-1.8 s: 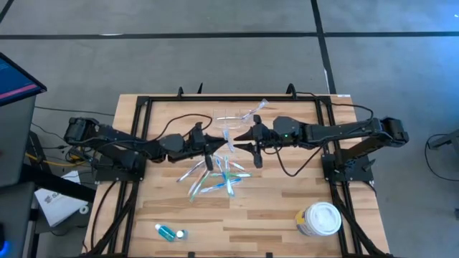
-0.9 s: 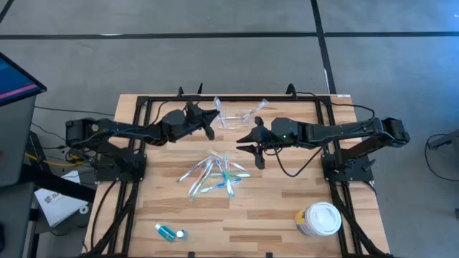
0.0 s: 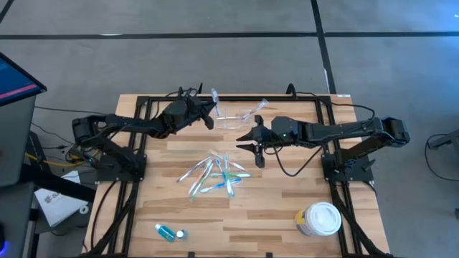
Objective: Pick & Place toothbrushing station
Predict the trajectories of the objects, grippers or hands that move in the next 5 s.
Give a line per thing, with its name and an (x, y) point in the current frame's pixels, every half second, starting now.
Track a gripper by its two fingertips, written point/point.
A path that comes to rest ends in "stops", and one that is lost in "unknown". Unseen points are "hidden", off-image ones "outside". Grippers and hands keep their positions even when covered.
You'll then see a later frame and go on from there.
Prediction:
robot's left gripper: (215, 102)/(215, 102) (217, 105)/(217, 105) (217, 107)/(218, 108) (215, 108)/(217, 110) (211, 105)/(216, 109) (208, 104)/(215, 109) (202, 114)/(209, 120) (204, 135)/(209, 142) (199, 152)/(204, 159) (194, 160)/(199, 167) (191, 164)/(196, 171)

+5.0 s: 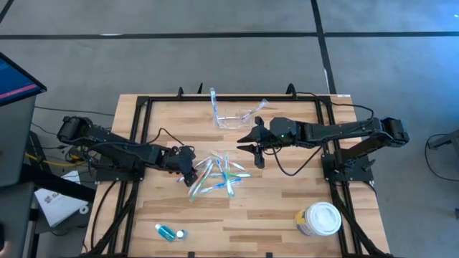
purple wrapped toothbrush: (194, 168) (194, 168) (194, 168) (194, 168) (194, 168) (195, 166) (200, 159) (205, 153) (209, 148) (213, 148) (216, 149)
robot's left gripper: (191, 164)/(196, 171) (190, 165)/(194, 171) (189, 166)/(194, 172) (190, 168)/(193, 171) (191, 168)/(191, 168) (192, 165)/(192, 165) (193, 159)/(193, 160) (201, 153)/(201, 153) (206, 146)/(206, 146) (209, 144)/(209, 144) (213, 147)/(213, 147)

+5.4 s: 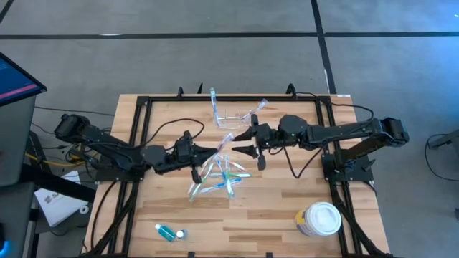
purple wrapped toothbrush: (219, 149) (224, 150) (228, 150) (230, 151) (231, 150) (232, 146) (238, 130) (244, 115) (247, 106) (245, 107) (243, 108)
robot's left gripper: (217, 150)/(217, 150) (221, 151)/(221, 151) (227, 151)/(227, 151) (228, 151)/(228, 151) (226, 146)/(227, 148) (222, 143)/(224, 147) stops
robot's right gripper: (232, 149)/(231, 141) (232, 151)/(231, 138) (232, 149)/(231, 140) (232, 145)/(232, 144) (232, 145)/(232, 145) (232, 137)/(232, 137) (235, 125)/(235, 125) (242, 107)/(242, 107) (245, 97)/(245, 97) stops

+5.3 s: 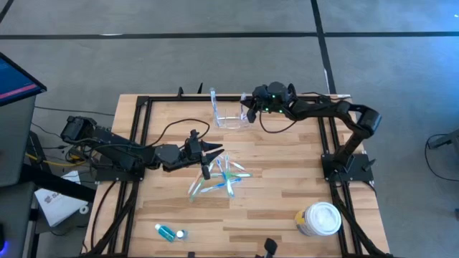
purple wrapped toothbrush: (242, 108) (242, 109) (243, 110) (245, 112) (247, 115) (248, 116) stops
robot's left gripper: (223, 145)/(224, 149) (223, 145)/(224, 149) (223, 145)/(224, 149) (223, 145)/(224, 149) (223, 145)/(224, 149) (222, 144)/(224, 147) (222, 144)/(224, 147) (220, 147)/(222, 151) (217, 158)/(218, 162) stops
robot's right gripper: (241, 101)/(241, 101) (240, 103)/(241, 102) (240, 104)/(241, 103) (240, 106)/(242, 102) (242, 106)/(245, 99) (239, 97)/(243, 91) (234, 112)/(236, 105) (235, 146)/(236, 139) (238, 162)/(239, 157) (237, 166)/(238, 162) (229, 170)/(231, 166)

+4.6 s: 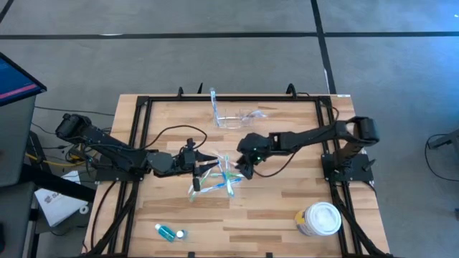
green wrapped toothbrush: (228, 176) (228, 176) (228, 176) (227, 176) (225, 176) (224, 176) (225, 170) (226, 164) (227, 158) (225, 161) (226, 162)
robot's right gripper: (236, 168)/(237, 163) (229, 169)/(231, 166) (229, 170)/(231, 167) (226, 170)/(228, 168) (226, 169)/(226, 169) (222, 168)/(222, 168) (225, 163)/(225, 163) (230, 154)/(230, 154) (228, 156)/(228, 156) (227, 157)/(227, 157) (226, 159)/(226, 159)

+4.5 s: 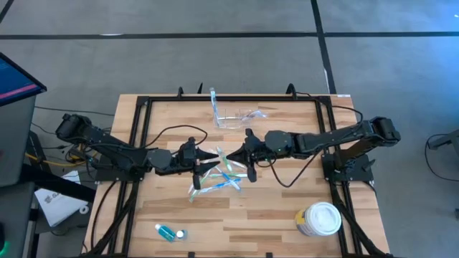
green wrapped toothbrush: (225, 161) (226, 162) (226, 163) (225, 162) (224, 158) (218, 148) (216, 134) (215, 118) (215, 107) stops
robot's left gripper: (219, 155)/(220, 161) (220, 152)/(221, 159) (224, 152)/(225, 158) (224, 155)/(225, 155) (224, 155)/(224, 155) (217, 142)/(217, 142) (214, 120)/(215, 121) (209, 105)/(210, 105) (213, 100)/(214, 100) (215, 101)/(216, 101) (217, 104)/(217, 104)

